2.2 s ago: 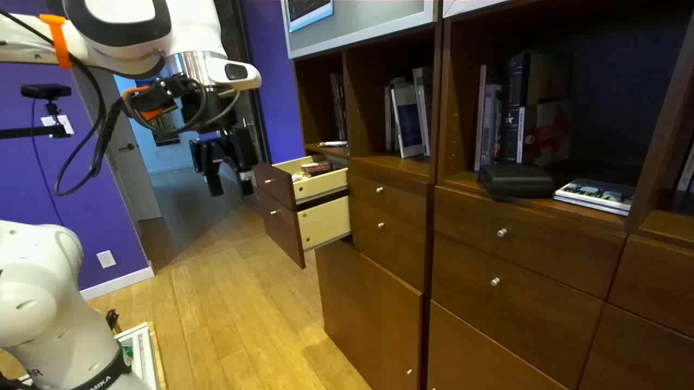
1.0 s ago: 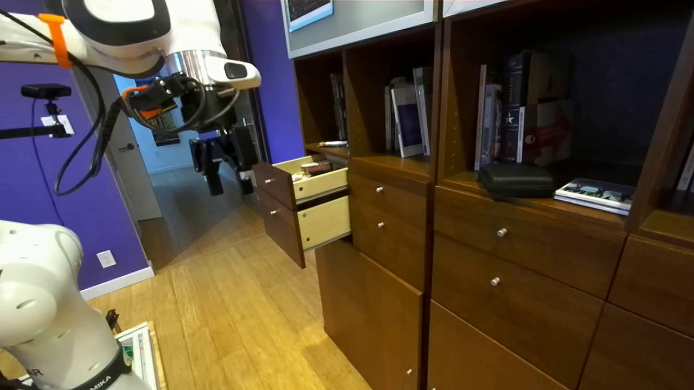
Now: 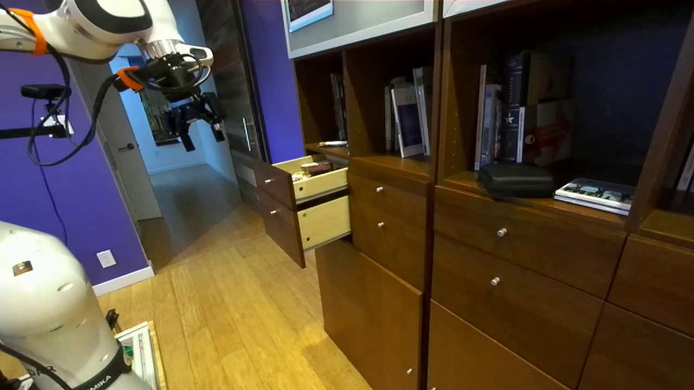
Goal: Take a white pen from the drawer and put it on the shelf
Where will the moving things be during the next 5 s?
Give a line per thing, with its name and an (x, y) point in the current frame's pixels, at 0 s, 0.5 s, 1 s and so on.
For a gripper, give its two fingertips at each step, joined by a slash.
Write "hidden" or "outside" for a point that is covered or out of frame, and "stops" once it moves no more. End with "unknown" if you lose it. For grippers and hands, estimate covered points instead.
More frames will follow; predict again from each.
gripper: (222, 141)/(195, 150) (254, 131)/(231, 136) (279, 138)/(265, 136) (285, 140)/(274, 136) (286, 143)/(277, 138) (300, 157)/(299, 148) (313, 165)/(315, 155) (321, 169)/(323, 163) (323, 172)/(325, 167) (326, 171)/(327, 167) (329, 174)/(330, 169)

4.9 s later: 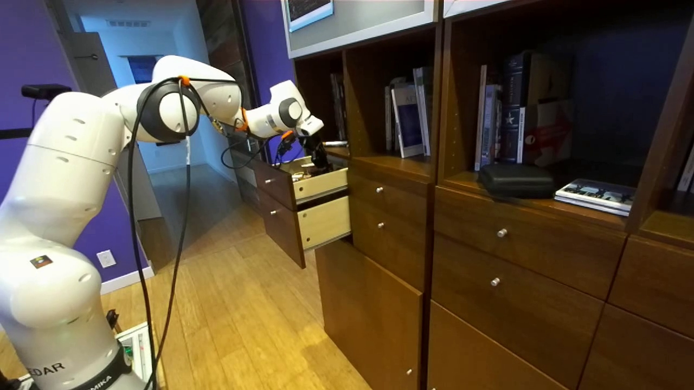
white pen: hidden hidden hidden hidden (329, 170) (319, 166) (306, 154) (308, 148) (320, 147) (328, 146) (332, 145)
gripper: (328, 173)/(329, 168) (329, 178)/(331, 173) (329, 180)/(330, 176) (328, 179)/(329, 177) (325, 172)/(326, 170) (309, 169)/(309, 167) (291, 155)/(291, 154) (300, 147)/(299, 146) (316, 149)/(316, 147) (323, 149)/(323, 147) (326, 149)/(326, 146)

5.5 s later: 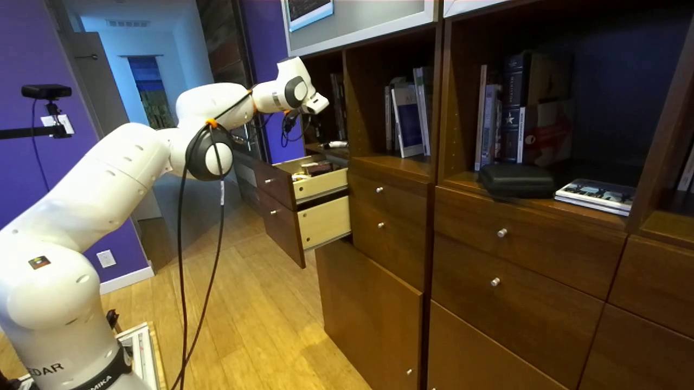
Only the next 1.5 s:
gripper: (329, 148)/(329, 144) (324, 146)/(324, 136) (311, 138)/(309, 132) (304, 122)/(295, 121)

